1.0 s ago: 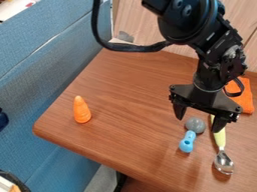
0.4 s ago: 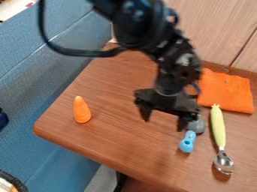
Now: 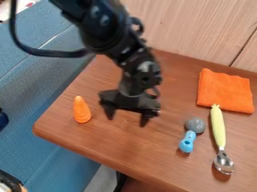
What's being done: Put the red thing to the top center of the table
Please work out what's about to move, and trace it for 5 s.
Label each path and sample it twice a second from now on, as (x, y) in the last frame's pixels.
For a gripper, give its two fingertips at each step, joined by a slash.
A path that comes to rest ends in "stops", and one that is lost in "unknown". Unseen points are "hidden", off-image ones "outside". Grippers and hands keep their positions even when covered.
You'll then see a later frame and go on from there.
orange toy carrot: (82, 110) (82, 110) (82, 110) (82, 109) (82, 108) (104, 99) (138, 80) (169, 58) (184, 57) (187, 59) (188, 60)
black robot gripper: (110, 119)/(143, 127) (83, 122)/(115, 125) (67, 121)/(98, 121) (68, 117)/(95, 117) (73, 114)/(91, 114) (94, 103)/(113, 103) (129, 84)/(147, 85) (161, 62)/(178, 63) (175, 62)/(191, 63) (177, 63)/(195, 65) (175, 63)/(198, 66)

